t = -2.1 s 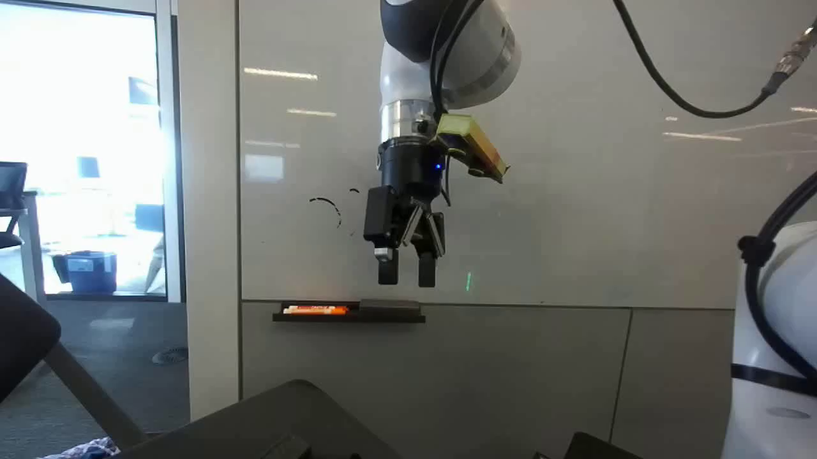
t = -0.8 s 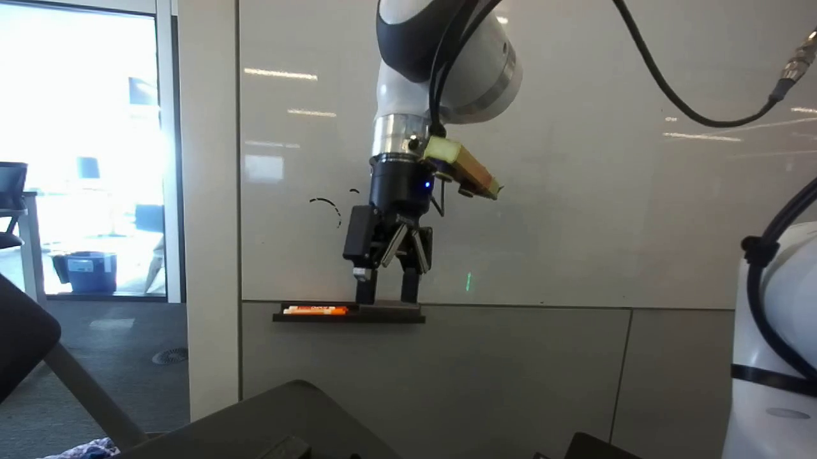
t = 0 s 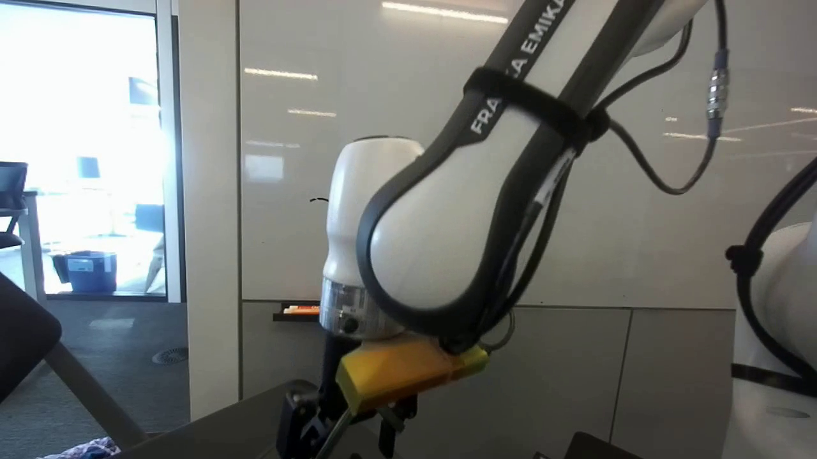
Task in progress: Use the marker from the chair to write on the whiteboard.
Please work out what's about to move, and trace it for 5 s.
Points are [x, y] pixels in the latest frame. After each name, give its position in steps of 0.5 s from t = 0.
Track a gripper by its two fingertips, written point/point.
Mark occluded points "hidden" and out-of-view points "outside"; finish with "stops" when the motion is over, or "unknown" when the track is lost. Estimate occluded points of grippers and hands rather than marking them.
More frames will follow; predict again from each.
gripper: [382, 454]/outside outside outside outside outside outside outside outside outside outside outside

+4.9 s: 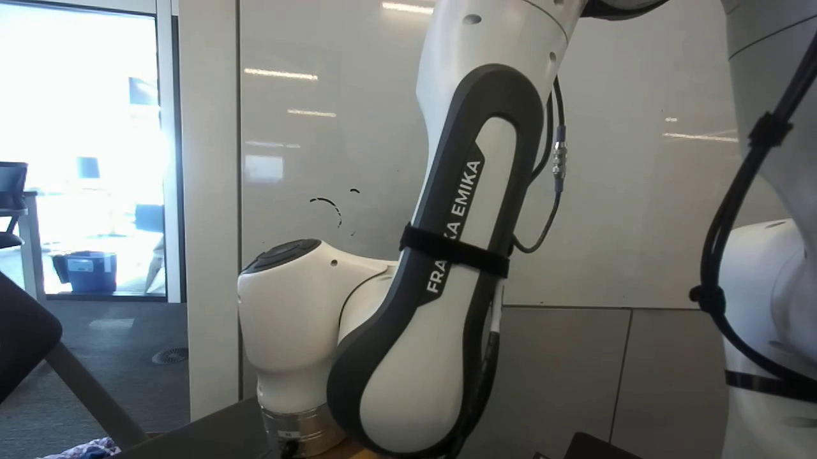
black and white marker: hidden hidden [380, 448] [400, 362] [387, 303] [364, 263] [357, 231] [355, 216] [355, 211] [360, 208] [364, 215]
gripper: outside outside [372, 457]/outside [409, 350]/[398, 356] [393, 298]/[382, 302] [364, 260]/[353, 262] [359, 224]/[349, 225] [359, 215]/[349, 216] [359, 208]/[350, 208] [362, 205]/[353, 205] [373, 214]/[364, 214]

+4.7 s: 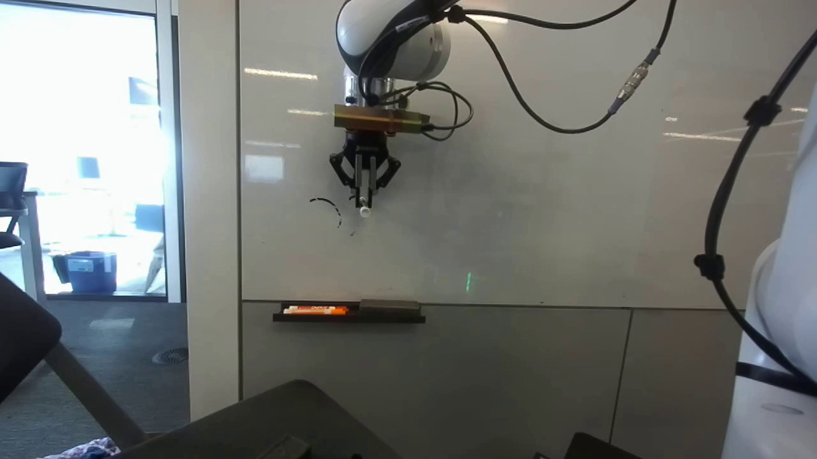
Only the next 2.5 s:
black and white marker: [364, 208] [365, 222] [347, 221] [327, 225] [315, 265] [304, 306]
gripper: [369, 206]/[359, 206] [373, 221]/[364, 222] [348, 215]/[339, 216] [331, 217]/[321, 217] [316, 230]/[305, 229] [312, 291]/[301, 292]

